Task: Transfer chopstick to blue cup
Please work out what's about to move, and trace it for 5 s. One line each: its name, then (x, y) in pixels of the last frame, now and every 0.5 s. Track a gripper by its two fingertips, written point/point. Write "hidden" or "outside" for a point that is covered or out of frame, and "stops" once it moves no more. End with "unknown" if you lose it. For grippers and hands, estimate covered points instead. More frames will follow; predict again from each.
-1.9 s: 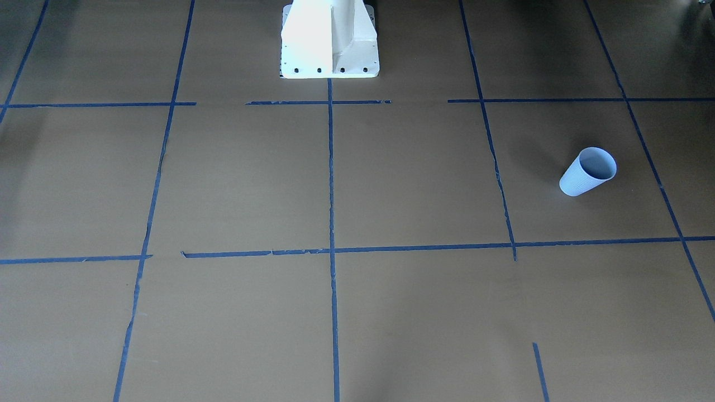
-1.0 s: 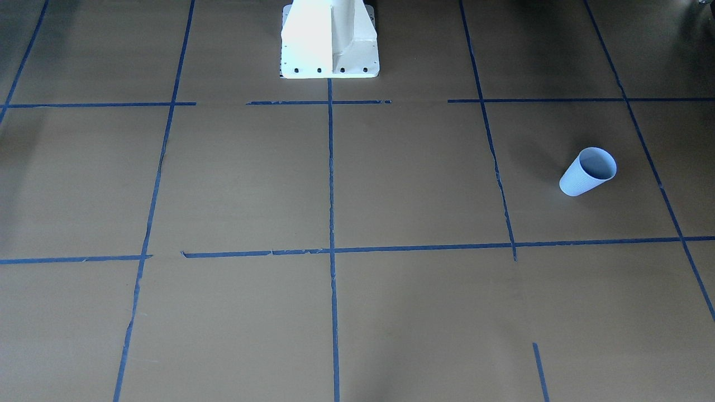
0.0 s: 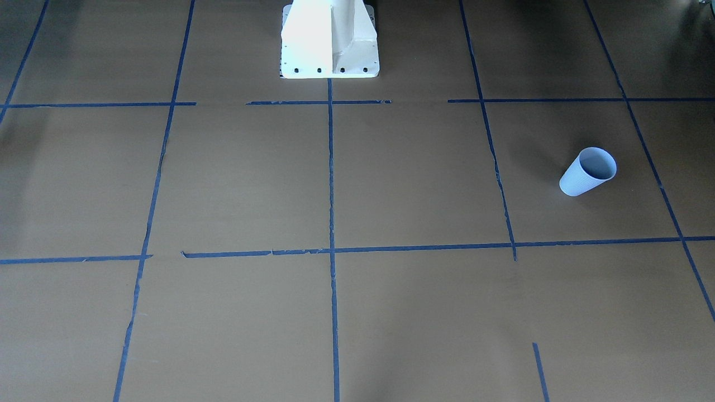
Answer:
light blue cup: (587, 172) (587, 172) (587, 172) (587, 172) (587, 172) (572, 163) (548, 148) (457, 140) (357, 155) (345, 164) (336, 170)
robot's left gripper: outside/(704, 124) (683, 139)/(647, 139) (651, 159)/(619, 160) (625, 163)/(593, 165) (609, 166)/(590, 167) (596, 165)/(594, 165) (566, 146)/(564, 146) (440, 134)/(438, 135) (367, 156)/(365, 156) (350, 161)/(347, 162) (357, 155)/(331, 160)

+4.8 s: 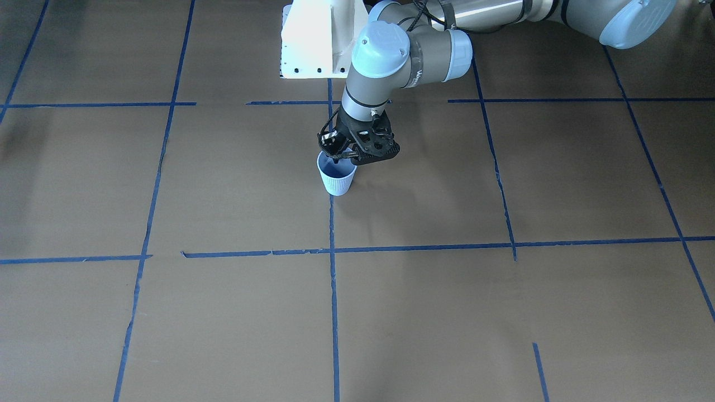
robot's left gripper: (351, 157)/(336, 160) (375, 153)/(337, 162) (425, 142)/(382, 151) (444, 144)/(400, 154) (444, 143)/(400, 152) (442, 139)/(397, 147) stops

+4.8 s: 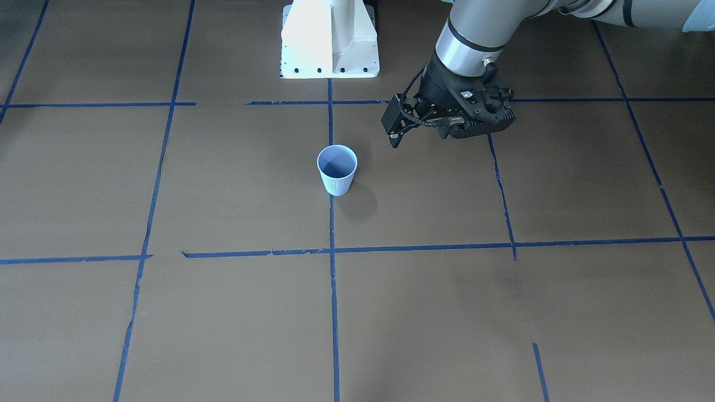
pink chopstick: hidden hidden hidden (172, 145) (264, 136) (331, 135) (336, 155) (338, 168) (336, 173) stops
robot's left gripper: (438, 136)/(394, 144) (452, 137)/(408, 143) (507, 156)/(461, 159) (572, 168)/(523, 168) (633, 169)/(581, 167) (641, 167)/(588, 165) (639, 163)/(588, 161) (638, 162)/(587, 160) (640, 162)/(589, 160) (683, 156)/(632, 153) outside/(714, 147)
robot's right gripper: outside outside outside (142, 189)/(138, 188) (280, 156)/(276, 156) (345, 163)/(342, 163) (346, 179)/(343, 179) (347, 178)/(331, 177) (355, 158)/(303, 159) (239, 138)/(183, 145) (71, 167)/(6, 179)

